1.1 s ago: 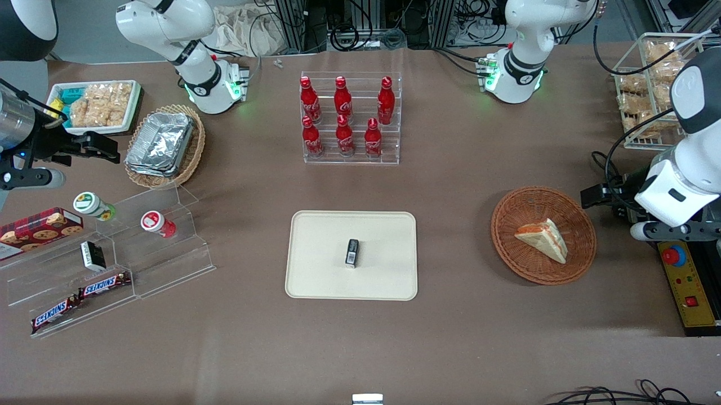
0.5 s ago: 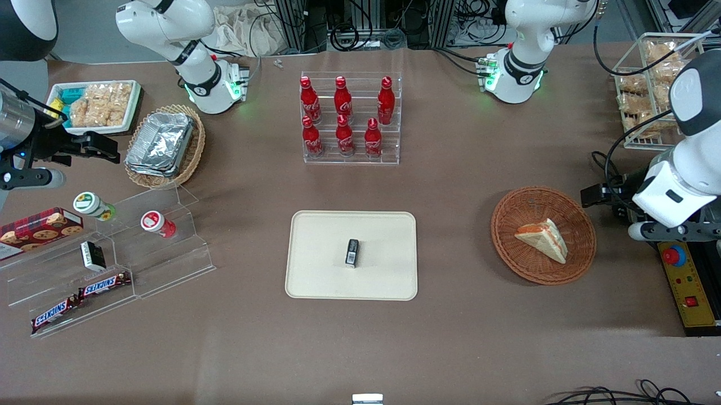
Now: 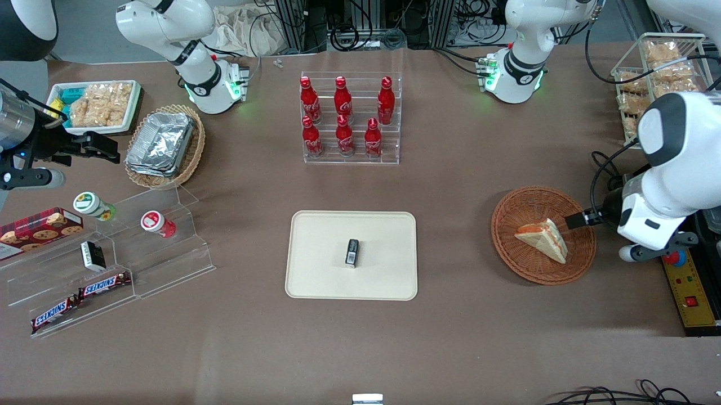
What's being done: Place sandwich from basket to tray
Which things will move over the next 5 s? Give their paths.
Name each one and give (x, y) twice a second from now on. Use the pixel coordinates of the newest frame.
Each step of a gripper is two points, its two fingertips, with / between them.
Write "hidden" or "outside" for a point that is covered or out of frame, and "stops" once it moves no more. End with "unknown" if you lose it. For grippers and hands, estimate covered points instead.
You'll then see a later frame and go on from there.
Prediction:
triangular wrapped sandwich: (544, 240) (544, 240) (544, 240) (544, 240) (544, 240) (544, 240) (548, 243) (556, 244) (531, 242) (470, 242) (437, 247)
gripper: (570, 230)/(606, 220) (558, 240)/(585, 221) (547, 239)/(571, 218) (542, 243)/(564, 222) (538, 242)/(558, 221) (536, 245)/(553, 225) (541, 243)/(546, 237) (557, 246)/(562, 240) (528, 239)/(533, 235) (463, 237)/(468, 234) (431, 234)/(437, 234)

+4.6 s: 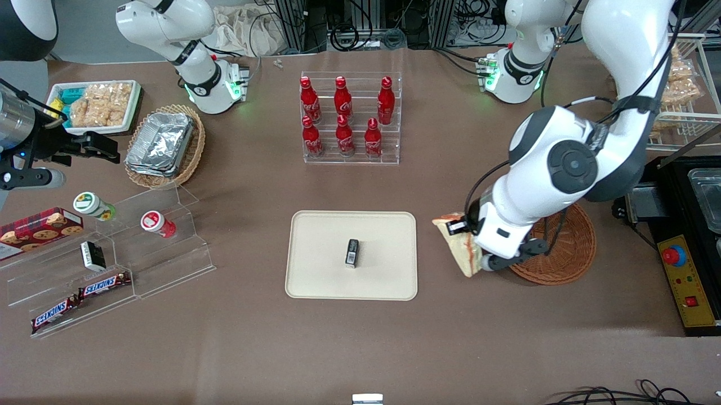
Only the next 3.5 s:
triangular wrapped sandwich: (461, 242) (433, 247) (406, 253) (397, 264) stops
gripper: (456, 236)/(461, 234) (426, 235)/(432, 235) (403, 244)/(409, 245) (393, 255)/(399, 256) (393, 265)/(421, 265) (457, 263)/(496, 256) (505, 240)/(545, 237) (555, 205)/(594, 206)

